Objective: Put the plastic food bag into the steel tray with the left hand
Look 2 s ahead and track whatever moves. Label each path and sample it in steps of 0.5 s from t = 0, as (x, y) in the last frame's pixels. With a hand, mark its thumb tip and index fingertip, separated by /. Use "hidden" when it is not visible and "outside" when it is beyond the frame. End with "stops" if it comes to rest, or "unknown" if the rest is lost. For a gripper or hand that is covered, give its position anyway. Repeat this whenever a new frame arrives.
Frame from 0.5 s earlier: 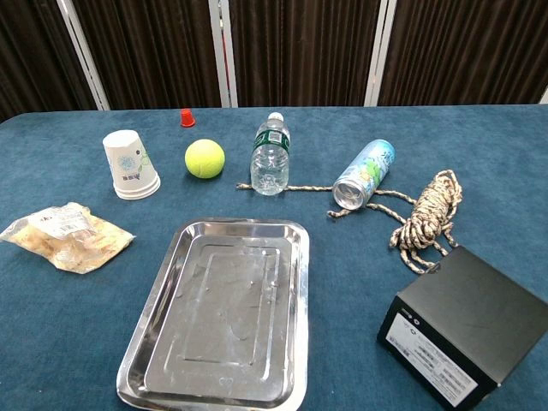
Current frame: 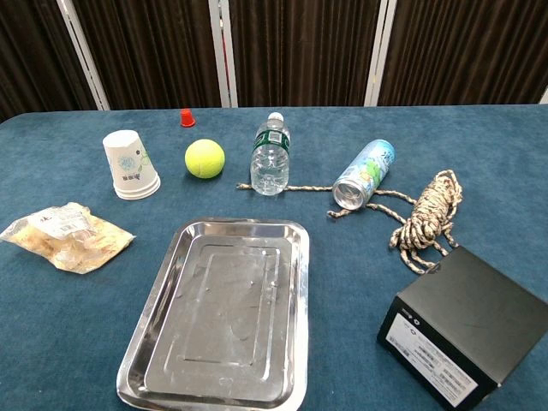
clear plastic food bag: (68, 237) (68, 237) (65, 247) (79, 177) (220, 293)
left robot hand: outside (0, 231)/(15, 171) (67, 260)/(65, 223) (94, 192)/(81, 146) (164, 223)/(202, 121)

